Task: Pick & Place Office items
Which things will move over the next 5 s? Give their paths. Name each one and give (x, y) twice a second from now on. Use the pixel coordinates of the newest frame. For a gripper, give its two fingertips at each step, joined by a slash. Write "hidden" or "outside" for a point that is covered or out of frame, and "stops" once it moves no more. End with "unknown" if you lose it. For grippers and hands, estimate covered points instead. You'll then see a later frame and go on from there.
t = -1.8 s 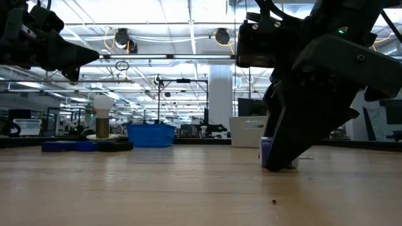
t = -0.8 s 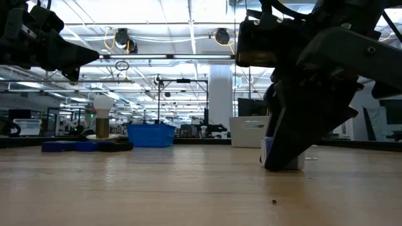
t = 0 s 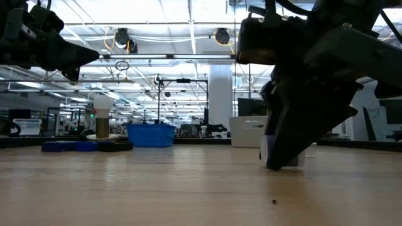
purple and white plug adapter: (283, 151) (242, 88) (259, 65) (318, 31) (335, 50) (321, 65) (308, 78) (294, 91) (281, 92) (261, 107) (255, 120)
robot's right gripper: (276, 155)/(270, 150) (229, 93)/(223, 96) (248, 62)/(238, 73) (308, 14)/(295, 27) (325, 35)/(314, 45) (310, 54)/(303, 62) (282, 74)/(283, 78) (282, 88)/(285, 88) (273, 87)/(277, 88) (251, 105)/(255, 105) (256, 115)/(261, 115)

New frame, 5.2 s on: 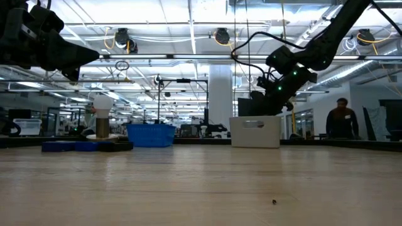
purple and white plug adapter: (253, 125) (253, 131) (252, 135) (252, 136) hidden hidden hidden hidden hidden hidden hidden
robot's right gripper: (255, 116)/(260, 116) (254, 122)/(259, 122) (254, 127)/(259, 127) (254, 126)/(258, 127) (252, 126)/(257, 126) (251, 126)/(258, 126) (250, 125)/(258, 125) (242, 108)/(249, 109) (231, 86)/(237, 87) (236, 55)/(238, 60) (254, 25)/(251, 34)

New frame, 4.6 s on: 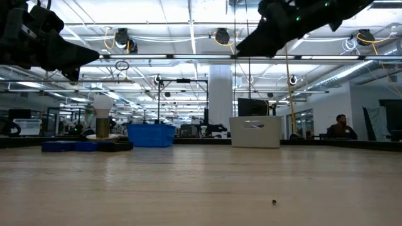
robot's right gripper: (238, 48)/(239, 54) (260, 24)/(256, 33) (284, 28)/(278, 37) (305, 15)/(297, 27) (310, 16)/(302, 29) (314, 21)/(305, 33) (316, 25)/(308, 37) (314, 34)/(306, 45) (314, 49)/(306, 57) (315, 61)/(306, 67) (315, 62)/(306, 67)

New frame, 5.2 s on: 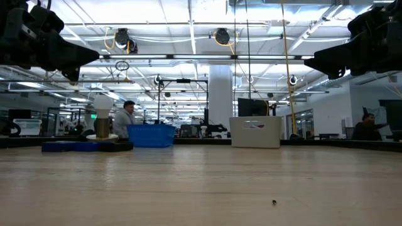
robot's left gripper: (99, 56)/(98, 56) (100, 40)/(99, 38) (103, 44)/(103, 43) (107, 54)/(108, 43) (114, 73)/(115, 61) (83, 110)/(91, 104) (62, 128)/(76, 122) (51, 139)/(69, 138) (46, 145)/(64, 146) (53, 143)/(72, 144) (52, 143)/(70, 145)

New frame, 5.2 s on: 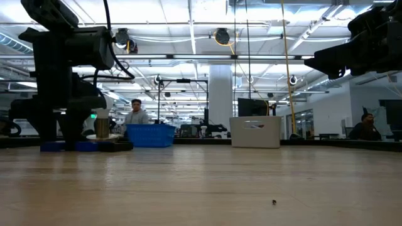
flat blue and black tool: (58, 146) (58, 146) (57, 146) (56, 146) (55, 146) (54, 143) (67, 130) (100, 137) (107, 140) stops
flat black tool: (116, 146) (116, 146) (116, 146) (116, 146) (116, 146) (116, 146) (116, 146) (122, 147) (124, 147) stops
robot's left gripper: (52, 143)/(70, 145) (51, 143)/(69, 145) (52, 143)/(68, 145) (52, 144)/(66, 145) (53, 144)/(65, 145) (52, 144)/(61, 145) (64, 131)/(73, 130) (113, 100)/(118, 94) (116, 102)/(118, 99) (108, 130)/(113, 128) (110, 130)/(114, 130)

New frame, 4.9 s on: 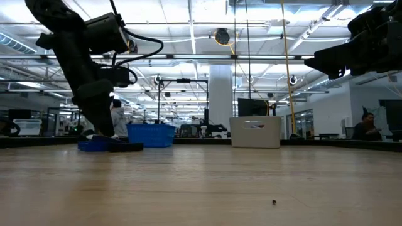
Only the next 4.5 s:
flat blue and black tool: (109, 141) (110, 141) (111, 144) (111, 144) (111, 143) (116, 127) (132, 98) (140, 87) (145, 91) (151, 113)
robot's left gripper: (109, 132)/(112, 132) (99, 134)/(109, 135) (99, 145)/(107, 148) (99, 148)/(103, 152) (101, 150)/(102, 151) (109, 130)/(112, 131) (127, 103)/(131, 102) (138, 91)/(144, 88) (139, 90)/(146, 88) (147, 117)/(154, 116)

